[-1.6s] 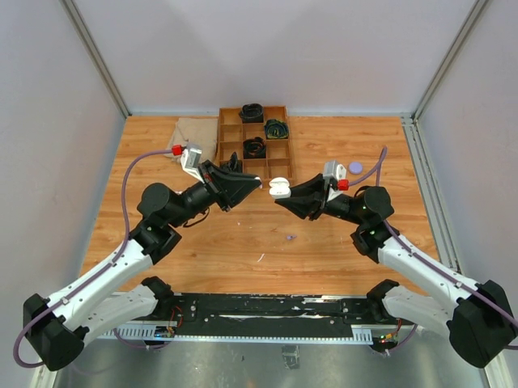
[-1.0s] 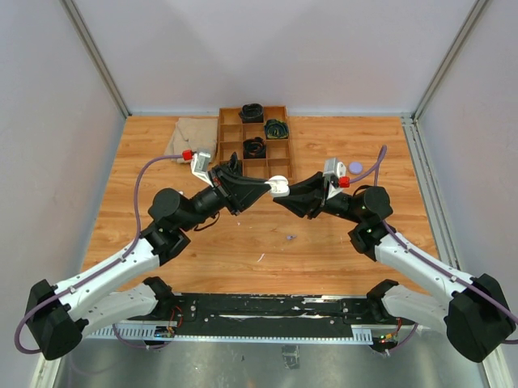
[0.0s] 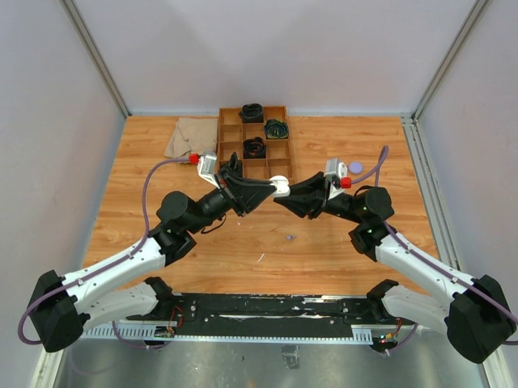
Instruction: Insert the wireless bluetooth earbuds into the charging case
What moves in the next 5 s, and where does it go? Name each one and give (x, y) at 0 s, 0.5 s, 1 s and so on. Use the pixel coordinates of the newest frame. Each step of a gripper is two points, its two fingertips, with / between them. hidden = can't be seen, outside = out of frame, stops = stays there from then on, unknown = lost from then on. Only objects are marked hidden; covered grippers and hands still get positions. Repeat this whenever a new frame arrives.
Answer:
white charging case: (279, 187) (281, 188) (284, 191) (291, 199) (295, 205) stops
robot's left gripper: (273, 184)/(275, 185) (267, 180)/(273, 186) (247, 175)/(263, 182) (217, 176)/(239, 179) (190, 178)/(212, 177) (178, 178)/(198, 174) (177, 184)/(196, 179) (176, 192)/(196, 188) (176, 195)/(191, 192) (177, 192)/(186, 191) (178, 193)/(184, 192)
robot's right gripper: (275, 197)/(276, 190) (276, 196)/(277, 189) (281, 201)/(283, 195) (289, 209)/(292, 203) (293, 214)/(296, 208) stops

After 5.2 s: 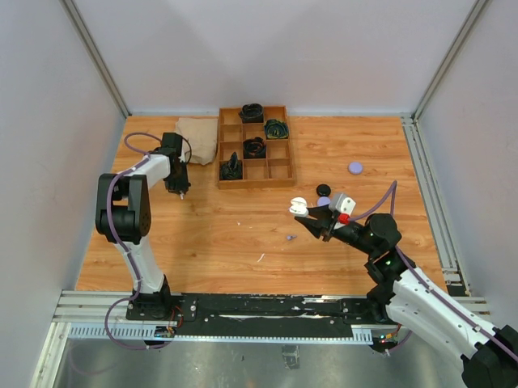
white charging case: (299, 207) (298, 207) (296, 206) (291, 202) (289, 199) stops
robot's left gripper: (180, 193)/(184, 192) (187, 187)/(191, 186) (203, 177)/(208, 177) (228, 168)/(233, 168) (259, 179)/(264, 180) (280, 185)/(284, 187) (286, 188)/(290, 190) (290, 188)/(294, 190) (290, 187)/(294, 189) (290, 188)/(296, 191) (275, 182)/(293, 192)
robot's right gripper: (296, 215)/(299, 209) (296, 215)/(300, 209) (294, 215)/(297, 209) (288, 211)/(291, 204) (286, 208)/(289, 201) stops

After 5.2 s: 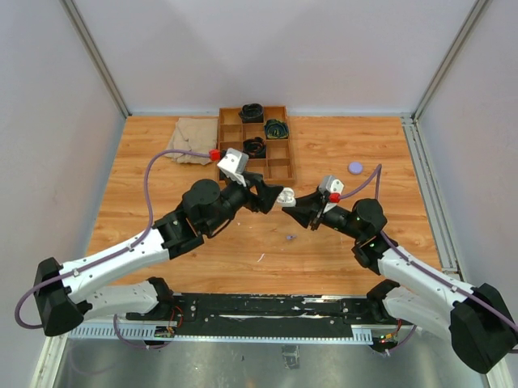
white charging case: (286, 197) (279, 196) (276, 195) (274, 195) (272, 196) (272, 204) (283, 201) (298, 200) (314, 199) (330, 198) (338, 197)
robot's left gripper: (263, 176)/(283, 185) (251, 182)/(266, 190) (261, 188)/(270, 194) (267, 195)/(271, 200) (267, 195)/(269, 201) (265, 194)/(266, 202) (243, 179)/(256, 188) (203, 172)/(228, 181) (190, 180)/(218, 187) (184, 182)/(213, 188) (183, 181)/(212, 186)
robot's right gripper: (283, 206)/(286, 200) (277, 205)/(280, 199) (274, 205)/(276, 199) (270, 205)/(271, 199) (269, 206)/(271, 200) (270, 213)/(271, 207) (279, 210)/(281, 205) (319, 200)/(323, 198) (341, 200)/(346, 201) (336, 205)/(340, 207) (334, 200)/(345, 205)

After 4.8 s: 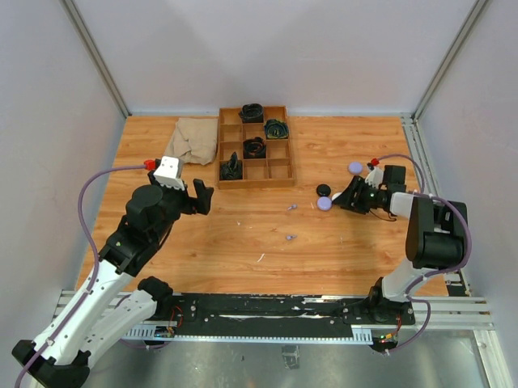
robot's right gripper: (333, 202)/(341, 206) (342, 195)/(358, 201) (358, 169)/(377, 172) (350, 160)/(369, 160) (346, 168)/(365, 168) (346, 169)/(365, 169) (343, 170)/(362, 171) (346, 168)/(365, 168) (345, 168)/(363, 169) (343, 170)/(361, 170) (353, 168)/(374, 168)

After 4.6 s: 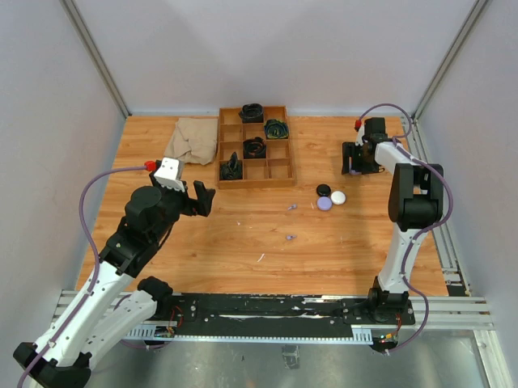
purple round charging case: (355, 168) (354, 168) (354, 168) (354, 168) (354, 168) (355, 168) (355, 168) (353, 168) (352, 169) (350, 169) (333, 164)
robot's left gripper: (185, 182)/(214, 188) (184, 182)/(212, 188) (182, 182)/(211, 188) (181, 181)/(210, 187) (182, 181)/(210, 187) (182, 181)/(211, 187) (182, 181)/(210, 186) (182, 181)/(210, 186) (181, 181)/(210, 186) (183, 181)/(211, 187) (198, 183)/(223, 190)
robot's right gripper: (343, 172)/(361, 173) (356, 165)/(377, 165) (360, 169)/(384, 170) (353, 159)/(378, 164) (344, 164)/(369, 167) (343, 169)/(368, 171) (344, 168)/(369, 169) (349, 166)/(364, 166) (348, 167)/(361, 168) (344, 169)/(356, 169) (321, 167)/(333, 161)

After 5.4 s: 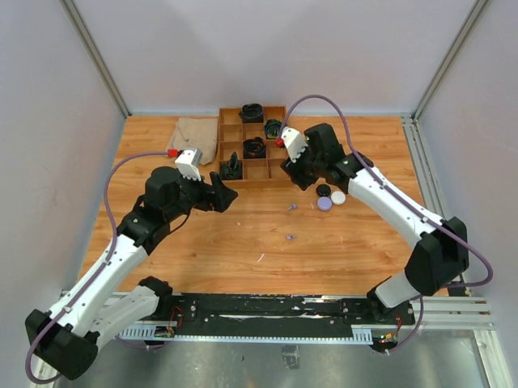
purple round charging case: hidden hidden hidden hidden hidden (251, 194) (247, 191) (244, 190) (244, 191) (250, 198) (253, 205)
robot's left gripper: (215, 188)/(236, 192) (235, 194)/(250, 197) (251, 197)/(258, 200) (255, 200)/(257, 201) (252, 199)/(254, 201) (249, 194)/(251, 197) (244, 191)/(245, 195) (243, 190)/(244, 194) (244, 192)/(244, 196) (245, 199)/(247, 210) (246, 202)/(248, 217)
robot's right gripper: (293, 180)/(302, 168) (270, 196)/(275, 180) (255, 207)/(256, 189) (252, 209)/(252, 191) (257, 212)/(259, 179) (260, 206)/(267, 175) (249, 198)/(254, 179) (247, 191)/(248, 182) (246, 191)/(246, 186) (252, 198)/(252, 192) (255, 206)/(255, 199)

